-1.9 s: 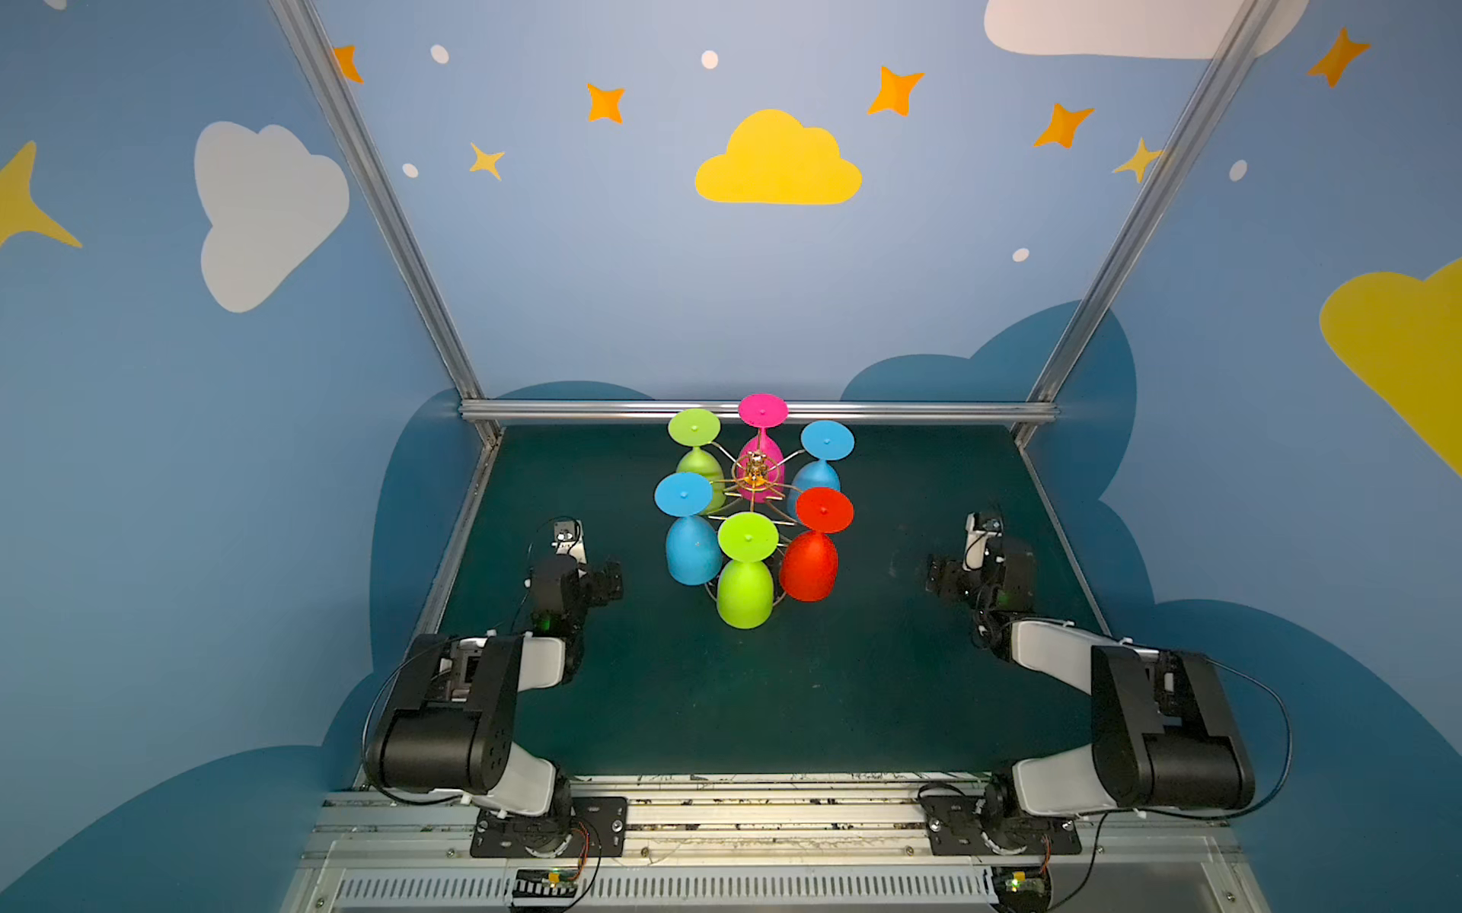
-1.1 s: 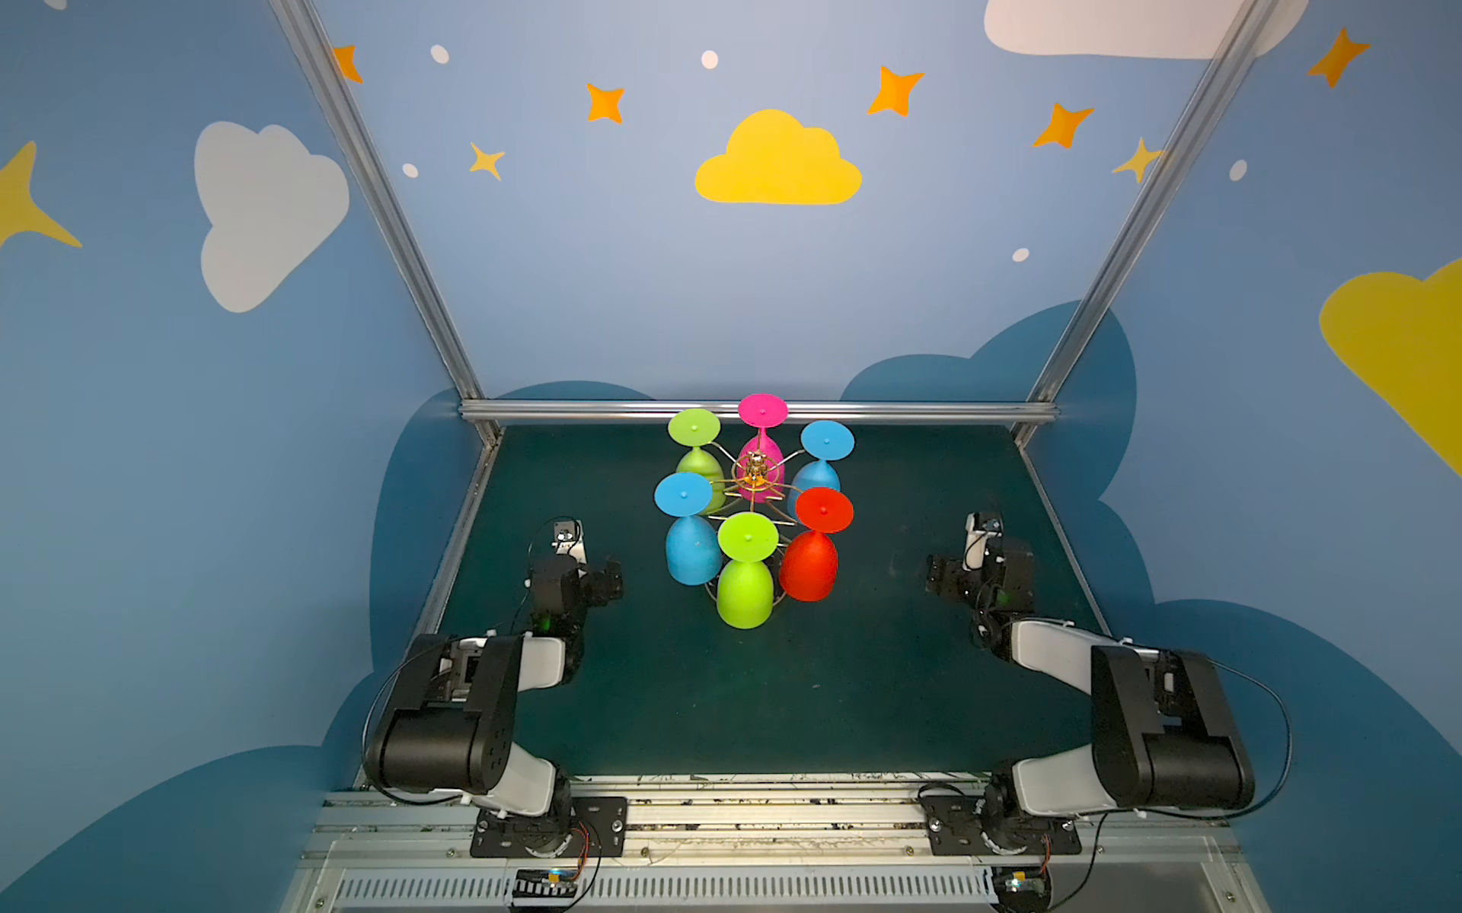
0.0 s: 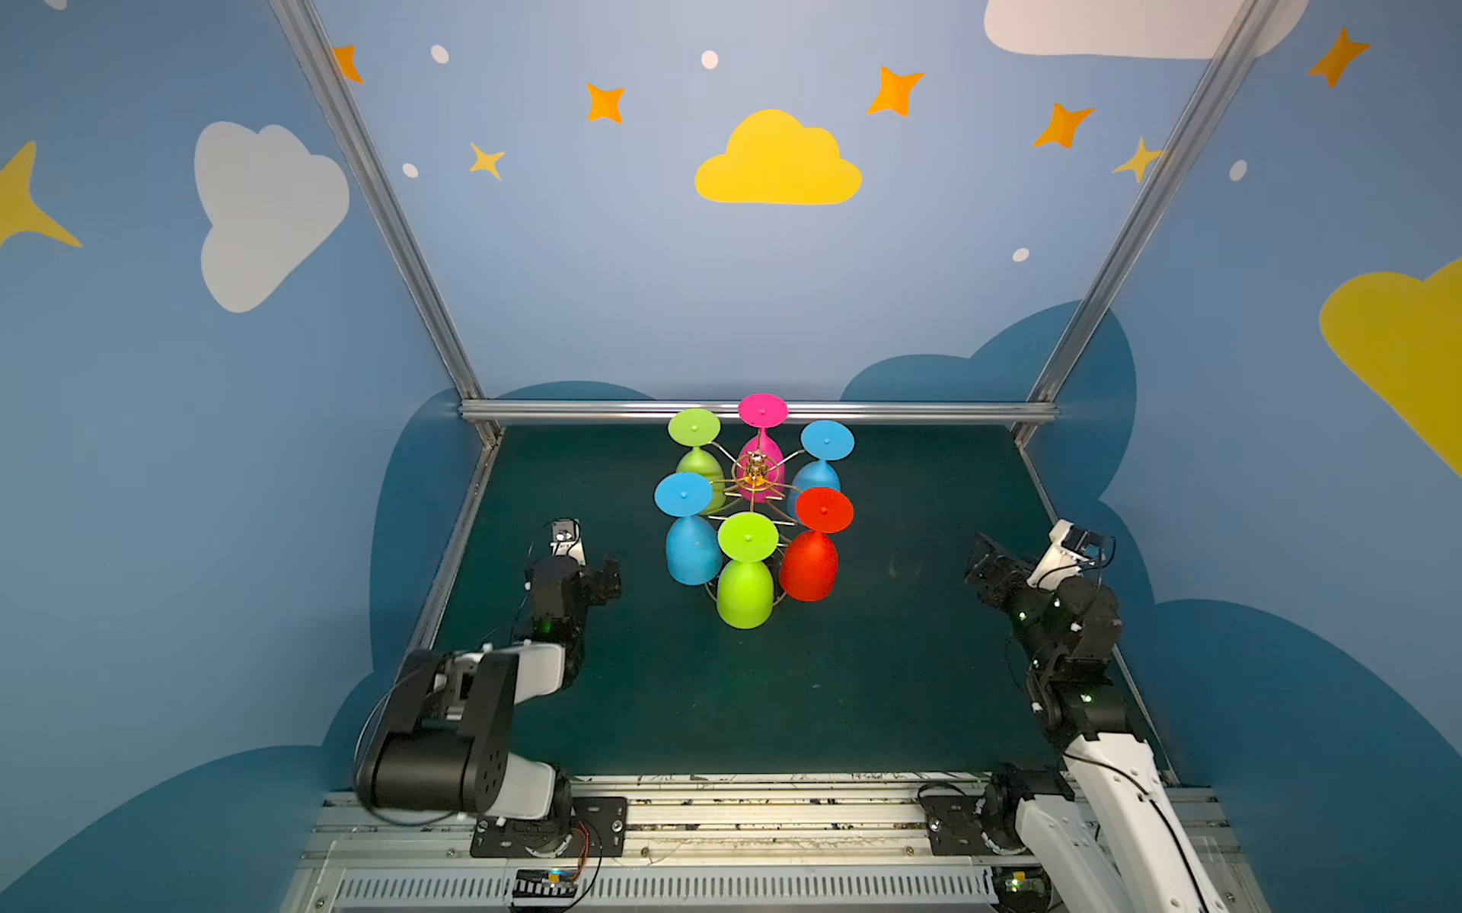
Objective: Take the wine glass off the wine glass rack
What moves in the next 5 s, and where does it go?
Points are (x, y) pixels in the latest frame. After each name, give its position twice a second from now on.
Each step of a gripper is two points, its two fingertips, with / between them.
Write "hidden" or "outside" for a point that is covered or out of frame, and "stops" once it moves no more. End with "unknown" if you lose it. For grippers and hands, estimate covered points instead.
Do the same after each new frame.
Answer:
left gripper: (612, 564)/(614, 584) (573, 500)/(576, 520) (589, 523)/(589, 541) stops
right gripper: (978, 536)/(966, 568) (927, 518)/(937, 534) (877, 516)/(886, 527) (843, 509)/(852, 520) (829, 504)/(838, 516) (832, 507)/(839, 514) (837, 509)/(841, 513) (840, 507)/(844, 512) (842, 505)/(847, 510) (845, 492)/(849, 496) (840, 487)/(844, 491)

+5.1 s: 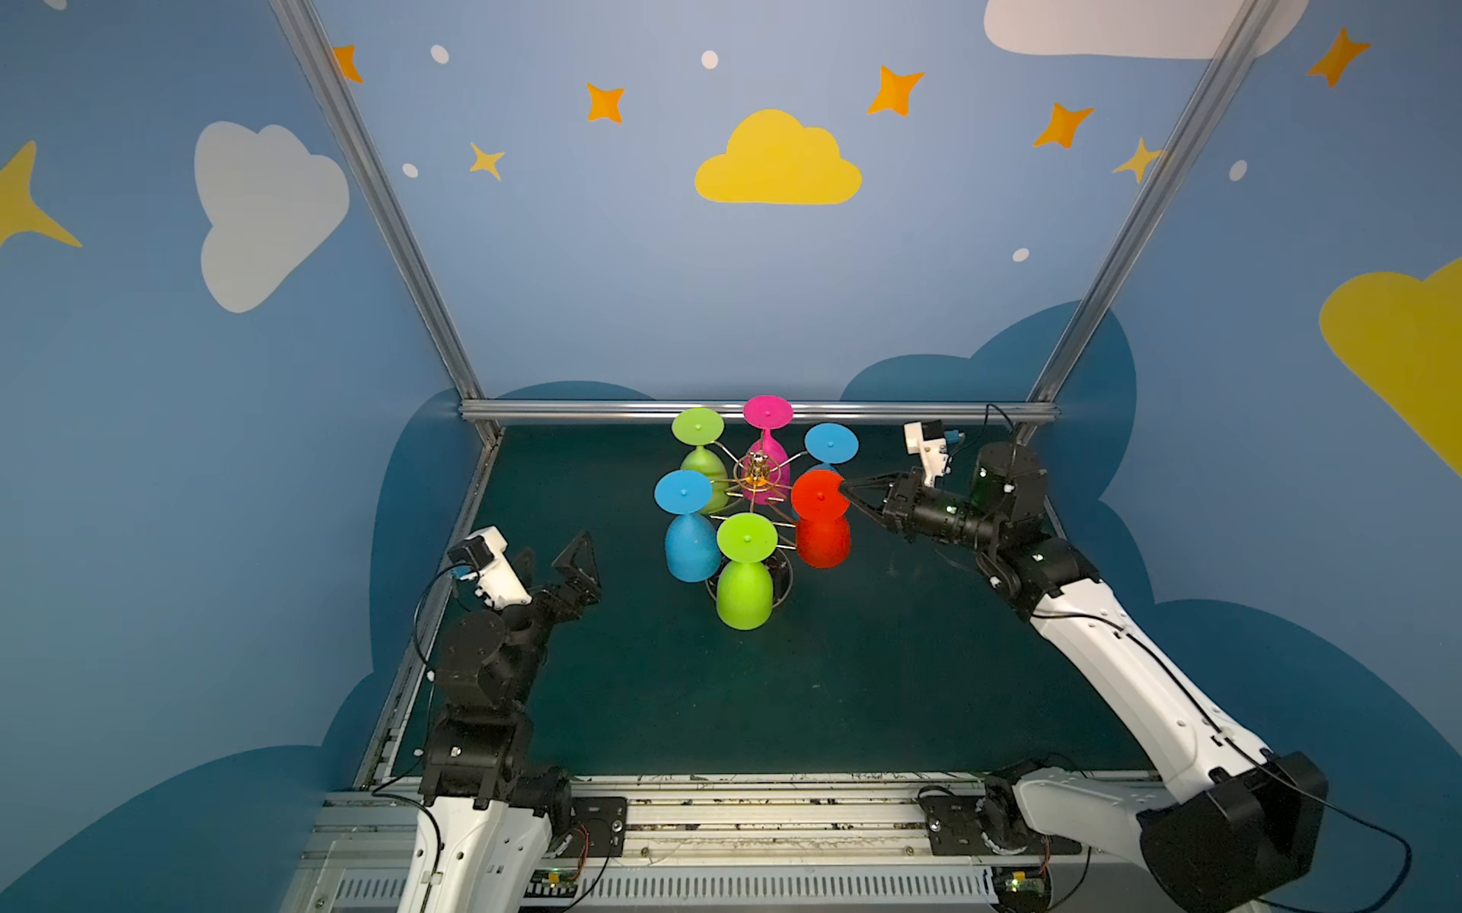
red plastic wine glass: (822, 523) (820, 511) (816, 511) (804, 534) (819, 546) (859, 548) (899, 525) (899, 475) (882, 475) (866, 474) (858, 472)
left gripper: (585, 532)/(587, 550) (585, 532)/(585, 550) (580, 534)/(582, 552) (580, 534)/(582, 552) (579, 531)/(581, 549) (602, 504)/(603, 524) (666, 471)/(662, 483) (768, 464)/(752, 449) (825, 470)/(803, 456) (869, 474)/(842, 461) (862, 471)/(840, 462)
right gripper: (838, 486)/(843, 491) (827, 475)/(831, 479) (813, 477)/(818, 482) (811, 500)/(816, 504) (824, 515)/(829, 519) (868, 523)/(873, 527) (916, 507)/(921, 511) (924, 463)/(929, 465) (907, 462)/(911, 464) (891, 461)/(896, 463) (881, 459)/(886, 460)

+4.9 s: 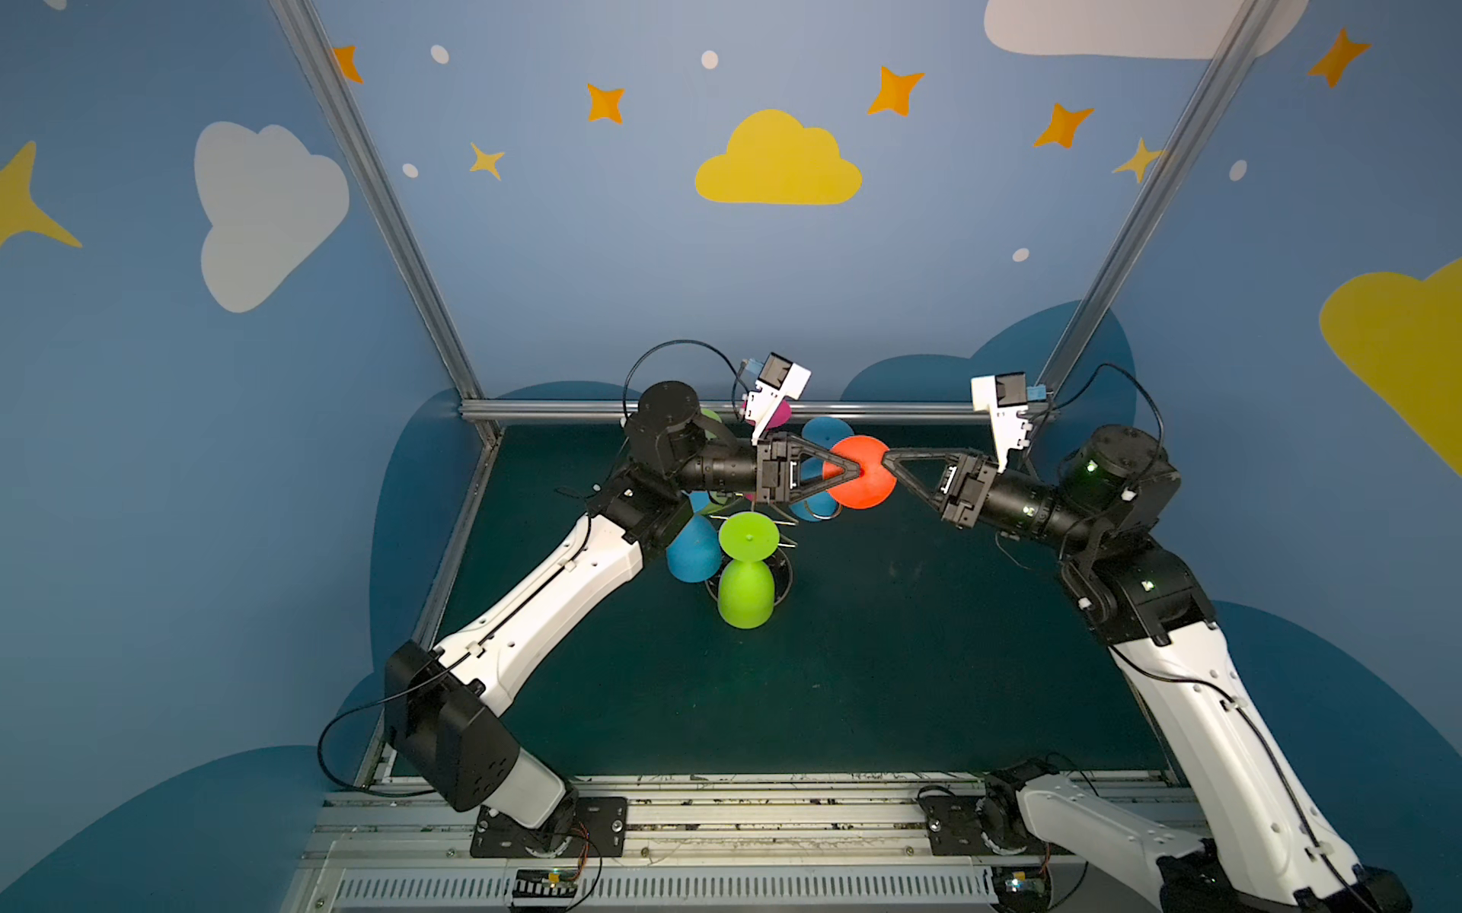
red plastic wine glass: (859, 472) (854, 472) (829, 452) (829, 463) (829, 463) (827, 462) (843, 454) (884, 460) (893, 469) (870, 478) (843, 486)
left gripper: (863, 472)/(838, 461) (854, 463)/(845, 463) (822, 437)/(815, 439) (820, 441)/(813, 443) (818, 441)/(811, 443) (816, 437)/(809, 439) (808, 440)/(798, 427) (793, 445)/(771, 425) (791, 451)/(760, 427) (803, 450)/(773, 425) (816, 443)/(793, 418)
right gripper: (882, 459)/(886, 461) (877, 459)/(884, 456) (887, 487)/(918, 454) (856, 506)/(892, 442) (818, 501)/(864, 441) (804, 494)/(855, 444) (816, 489)/(865, 452) (857, 490)/(899, 463) (868, 495)/(908, 472) (848, 502)/(888, 479) (822, 509)/(859, 486)

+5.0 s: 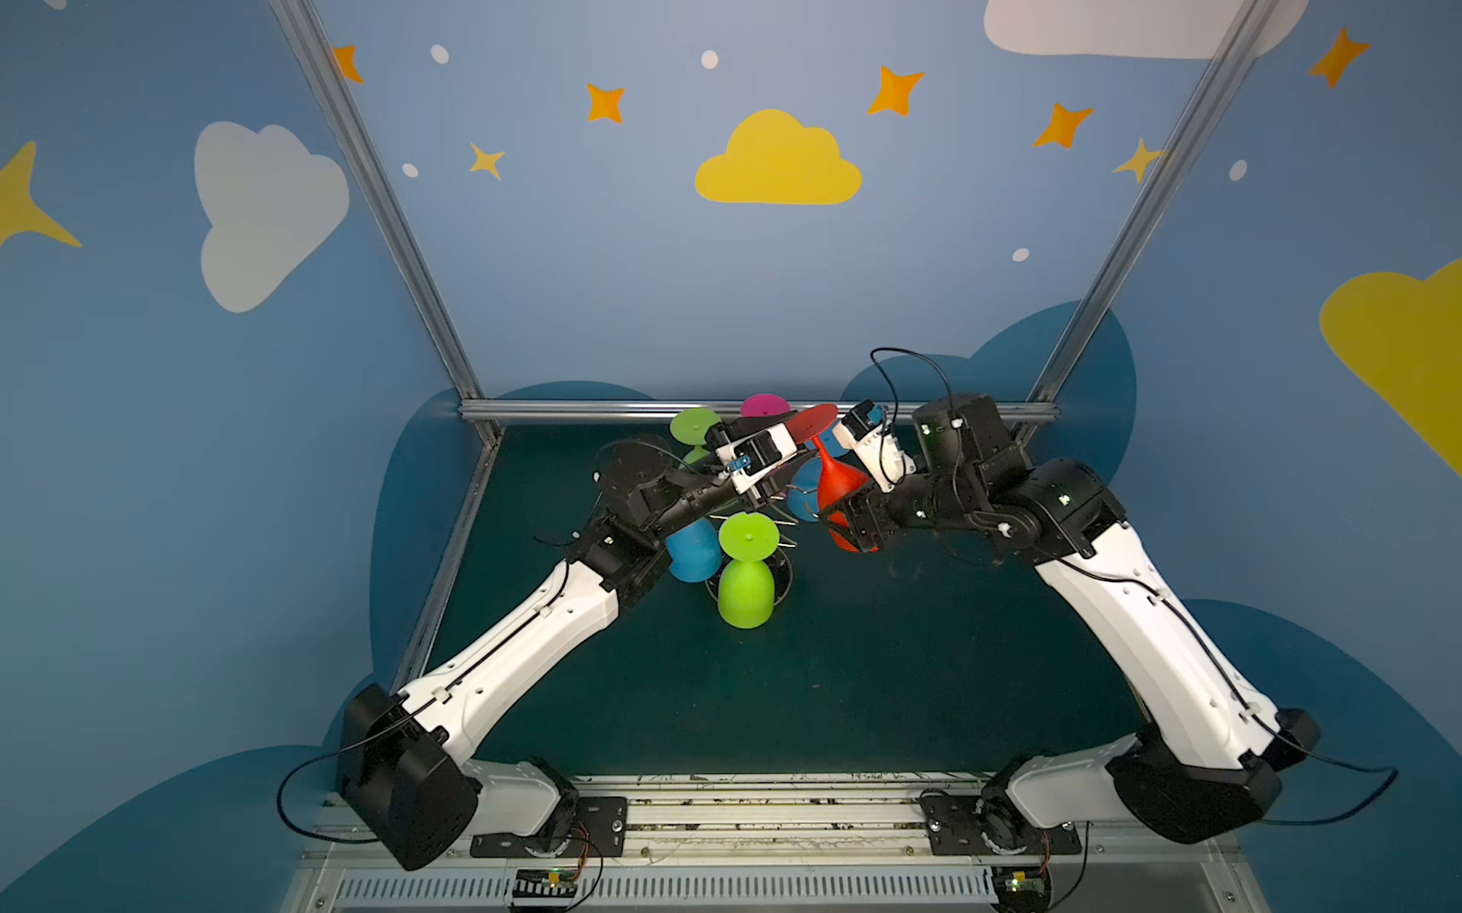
red plastic wine glass: (843, 486) (840, 486) (839, 482) (829, 469) (831, 467) (831, 468) (855, 481) (893, 502) (932, 523) (903, 498) (888, 494)
left gripper: (816, 443)/(793, 418) (808, 437)/(797, 422) (791, 430)/(784, 418) (768, 427)/(761, 420) (765, 429)/(758, 422) (768, 434)/(751, 422) (737, 445)/(717, 438) (681, 461)/(668, 464) (626, 477)/(619, 491) (613, 480)/(608, 491) (608, 482)/(603, 491)
right gripper: (822, 509)/(859, 486) (820, 508)/(861, 484) (822, 505)/(869, 472) (901, 490)/(938, 461) (897, 486)/(916, 468) (885, 486)/(898, 469) (898, 493)/(908, 477) (925, 504)/(933, 492) (953, 516)/(957, 507) (915, 487)/(916, 476) (897, 480)/(896, 468)

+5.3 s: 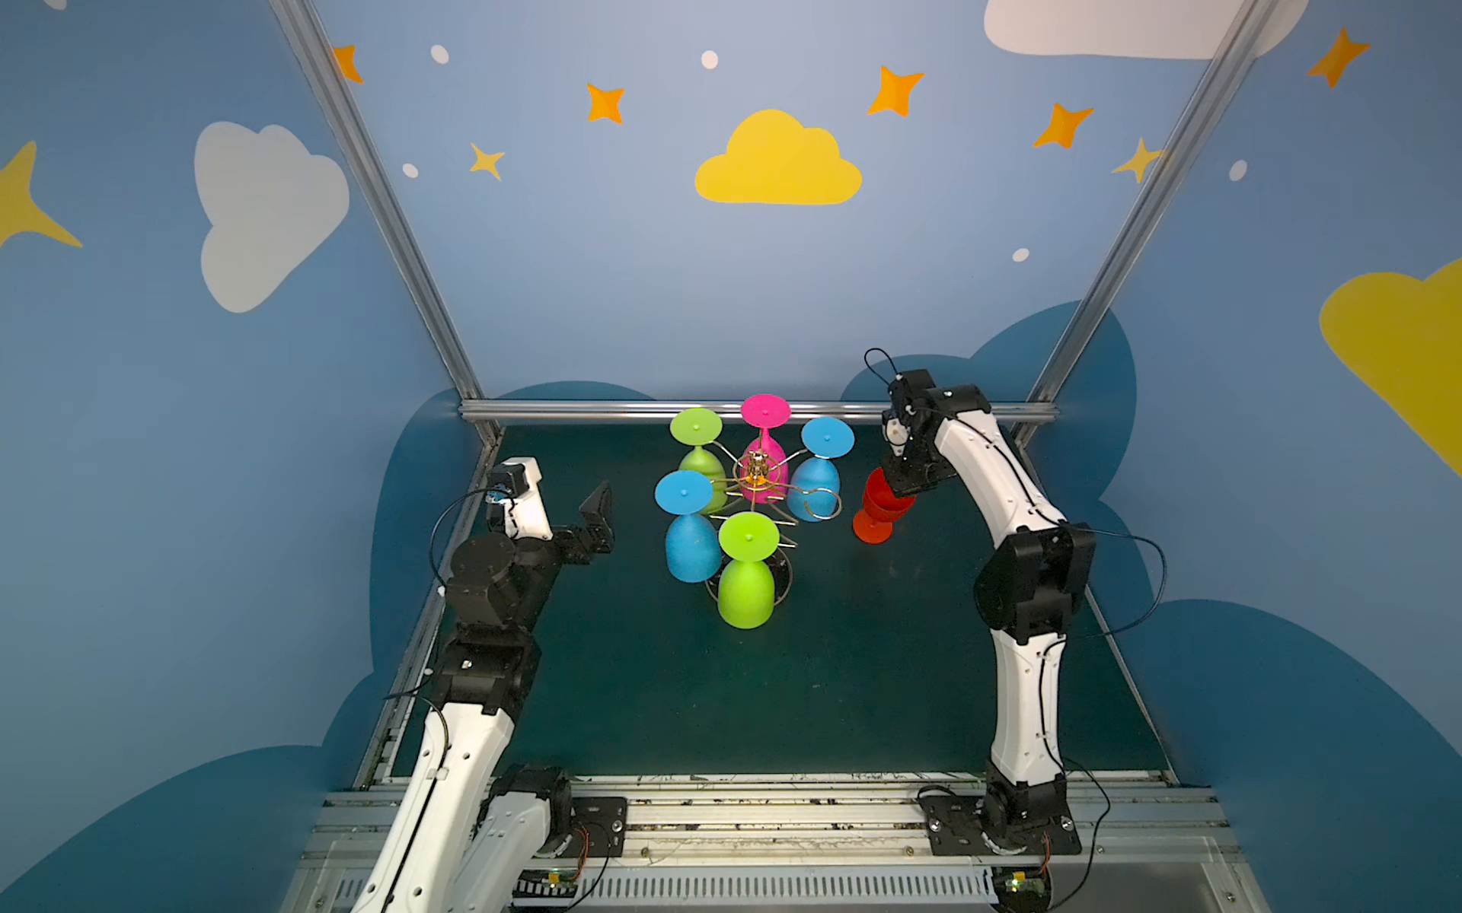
right gripper: (893, 486)/(891, 472) (899, 482)/(895, 467) (918, 462)/(921, 438) (883, 439)/(889, 436) (844, 425)/(850, 437) (827, 423)/(832, 432) (833, 416)/(837, 423) (834, 412)/(838, 418) (825, 412)/(829, 419) (811, 424)/(816, 431) (833, 435)/(837, 442)

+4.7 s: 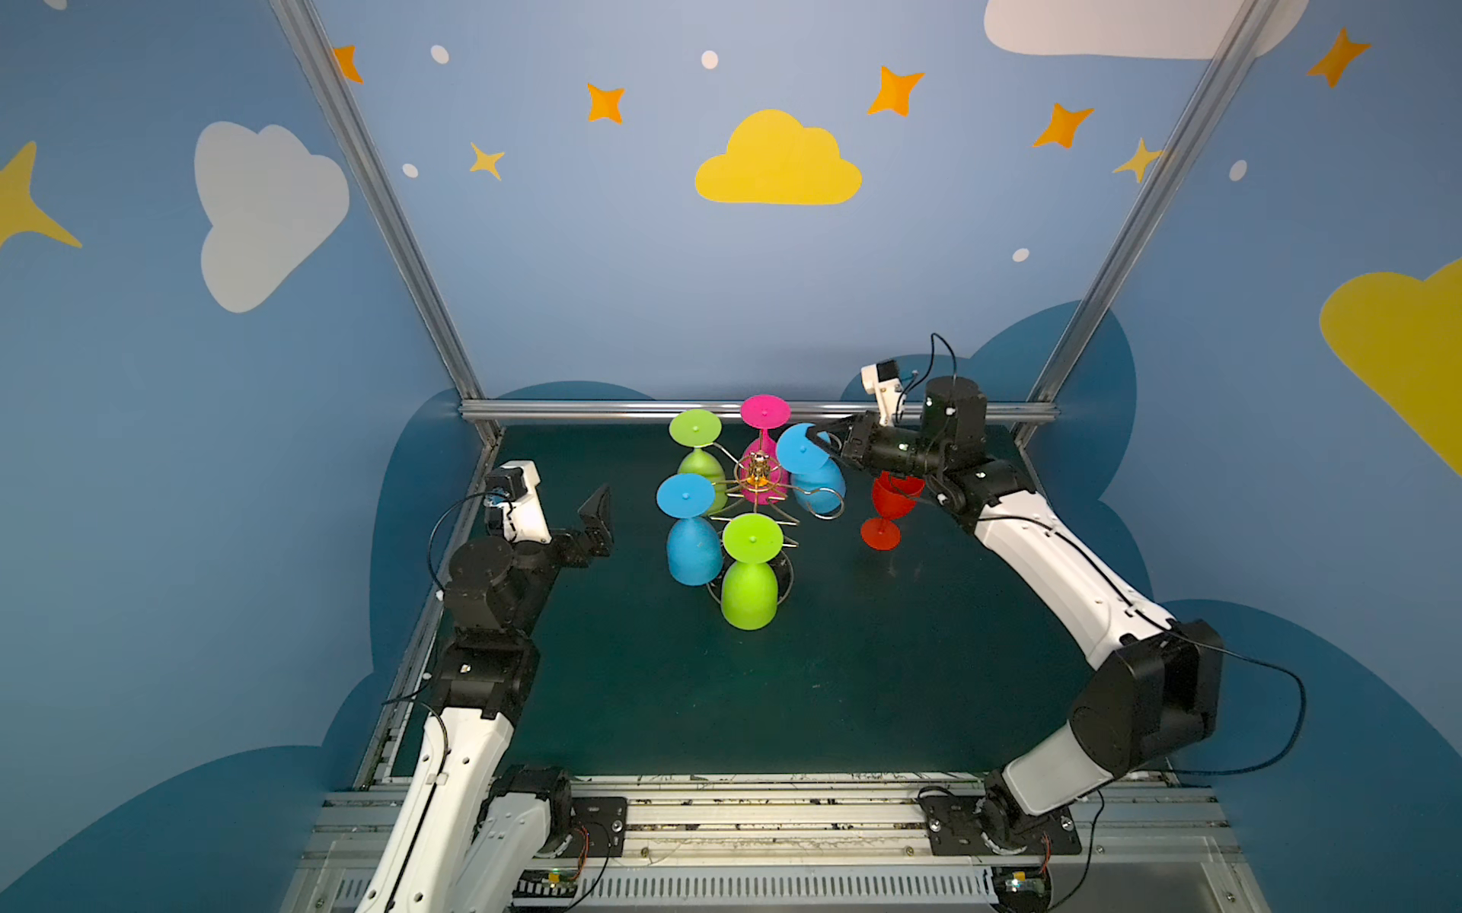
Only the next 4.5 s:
blue plastic wine glass: (813, 472) (853, 479) (893, 480) (913, 458) (875, 454) (848, 454) (839, 449) (818, 434) stops
left gripper: (608, 486)/(603, 495) (606, 485)/(602, 495) (617, 476)/(600, 482) (714, 465)/(689, 451) (822, 475)/(802, 459) (843, 472)/(813, 450) (841, 469)/(825, 458) (824, 451)/(816, 446) (809, 434)/(802, 433) (809, 432)/(802, 434)
right gripper: (806, 429)/(811, 436) (846, 438)/(850, 445) (887, 444)/(892, 450) (909, 429)/(914, 436) (875, 431)/(882, 434) (850, 436)/(857, 436) (843, 434)/(852, 433) (852, 450)/(869, 436) (859, 480)/(893, 444) (837, 489)/(875, 435)

